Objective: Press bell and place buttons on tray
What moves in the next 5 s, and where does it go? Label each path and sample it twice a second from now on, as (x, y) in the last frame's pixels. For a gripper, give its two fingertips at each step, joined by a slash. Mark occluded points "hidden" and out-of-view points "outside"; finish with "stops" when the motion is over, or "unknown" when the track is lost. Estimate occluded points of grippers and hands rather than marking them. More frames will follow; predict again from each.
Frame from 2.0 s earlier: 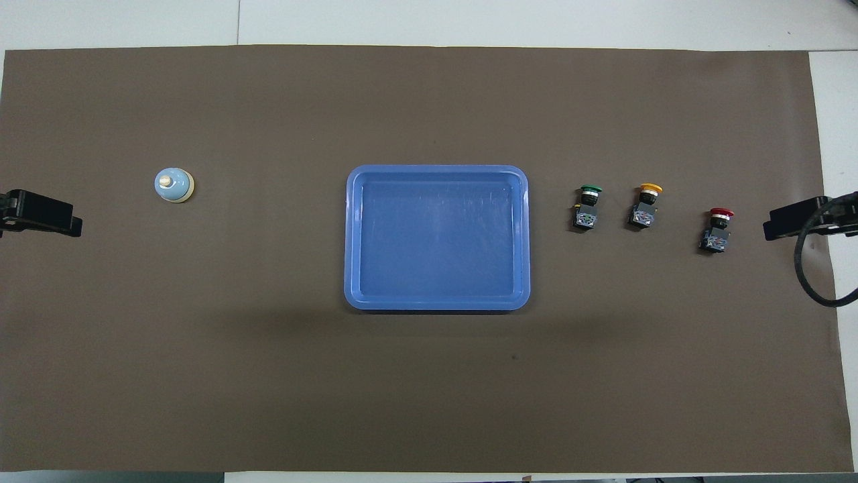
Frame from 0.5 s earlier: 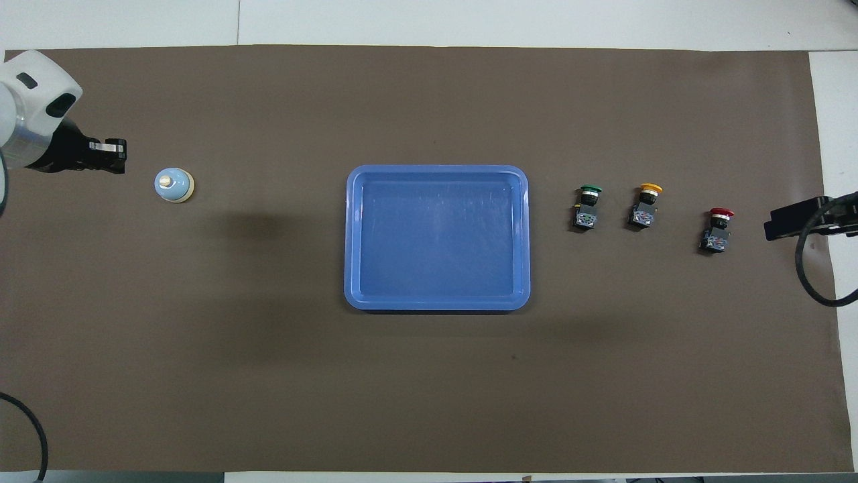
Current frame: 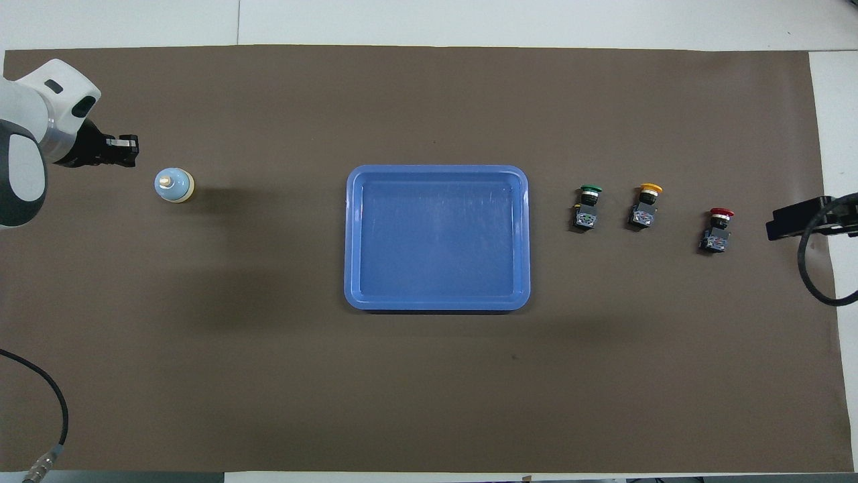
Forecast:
robot's left gripper: (127, 156)/(126, 156) (145, 161)/(144, 162) (154, 171)/(154, 171) (157, 170)/(156, 170) (111, 175)/(98, 176) (73, 193)/(9, 201) (73, 212)/(3, 219) (82, 221)/(14, 228) stops
robot's right gripper: (850, 227)/(775, 230) (850, 227)/(775, 230) (850, 227)/(775, 230) (851, 227)/(775, 230) (851, 227)/(776, 230) (795, 222)/(723, 222) (677, 215)/(618, 210) (635, 198)/(584, 193) (612, 200)/(565, 195) (607, 211)/(562, 204) (602, 214)/(564, 208)

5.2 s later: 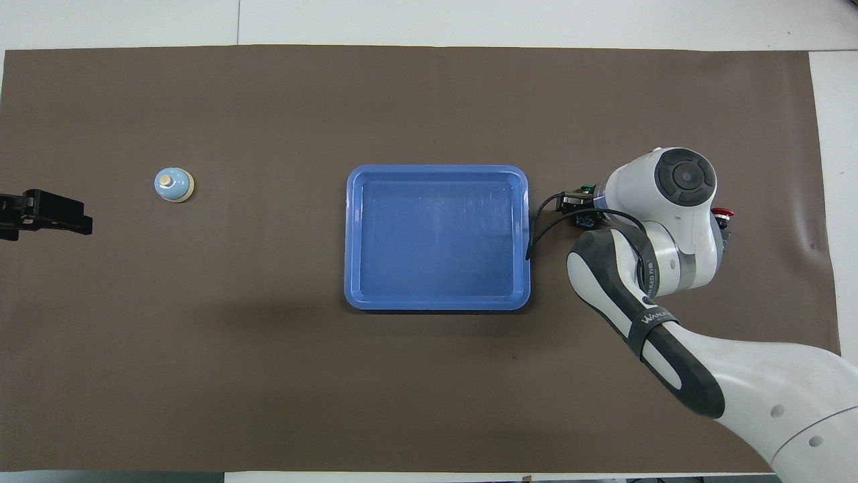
green push button: (587, 208) (556, 208) (525, 208) (480, 227) hidden (480, 232) stops
yellow push button: hidden hidden (646, 205) (646, 205) (646, 205) (646, 205) hidden hidden (646, 205) (645, 205) (613, 187)
robot's right gripper: (596, 213)/(569, 209) (594, 207)/(574, 204) (526, 210)/(504, 207) (491, 233)/(471, 231) (495, 237)/(463, 235) (536, 213)/(486, 203) (648, 193)/(595, 179) (684, 208)/(636, 192) (663, 211)/(621, 197) (647, 211)/(627, 205) (620, 188)/(598, 182)

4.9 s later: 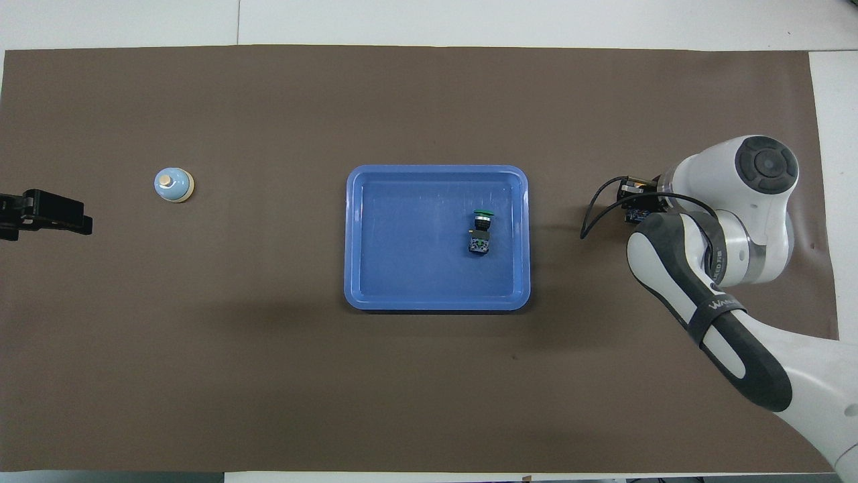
yellow push button: (639, 201) (543, 186) hidden hidden (436, 241) stops
robot's right gripper: (638, 196)/(616, 190) (517, 202)/(495, 196) (449, 229)/(428, 224) (447, 248)/(426, 244) (458, 247)/(412, 235) (517, 216)/(466, 198) (656, 194)/(601, 177) (753, 206)/(700, 193) (755, 226)/(706, 213) (744, 233)/(696, 221) (744, 236)/(699, 223)

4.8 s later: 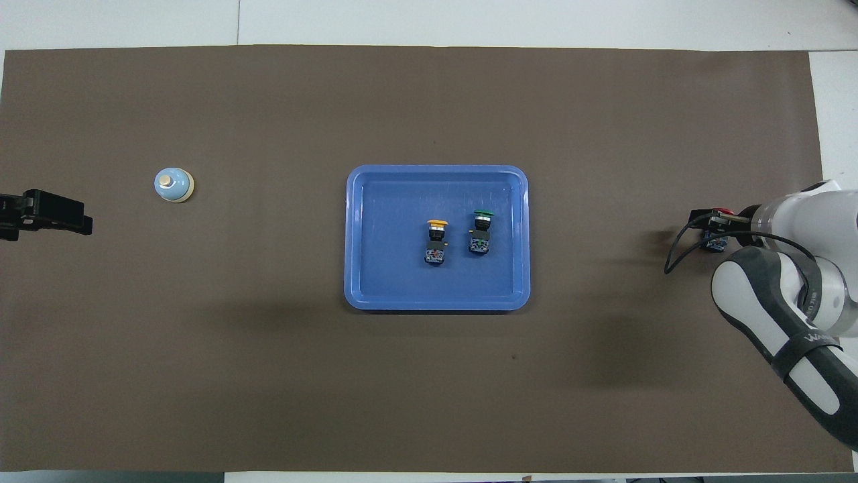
red push button: (717, 231) (717, 231) (715, 229) (665, 209) (551, 199) (468, 213) hidden hidden hidden (391, 250) (391, 250)
robot's right gripper: (743, 235)/(696, 222) (736, 235)/(701, 225) (727, 233)/(706, 227) (679, 201)/(657, 195) (556, 203)/(533, 197) (454, 235)/(431, 230) (404, 250)/(383, 246) (404, 251)/(381, 247) (412, 257)/(366, 247) (431, 236)/(382, 222) (551, 196)/(494, 177)

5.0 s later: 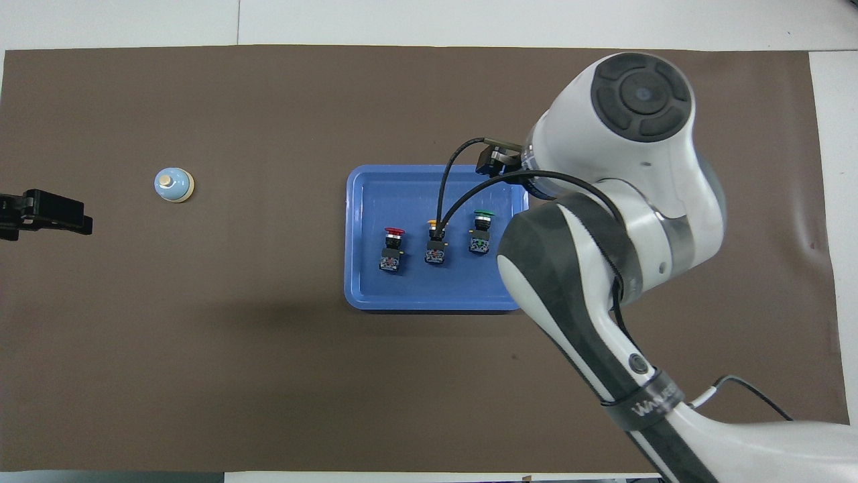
robot's left gripper: (79, 222)/(11, 229) (82, 221)/(14, 227) (88, 195)/(70, 197) (136, 165)/(135, 165) (140, 157)/(139, 157) (148, 163)/(148, 163) (155, 161)/(154, 162) (157, 166)/(157, 166) (114, 155)/(114, 155) (50, 163)/(11, 170) (28, 212)/outside
robot's right gripper: (556, 195)/(499, 177) (669, 178)/(606, 173) (770, 209)/(697, 211) (827, 233)/(749, 230) stops

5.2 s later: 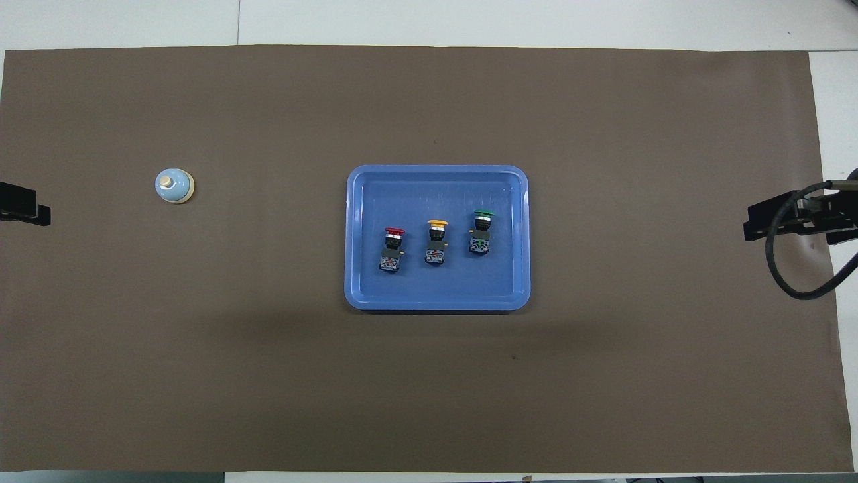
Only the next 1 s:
robot's left gripper: (44, 213)/outside (60, 215)/outside (63, 225)/outside

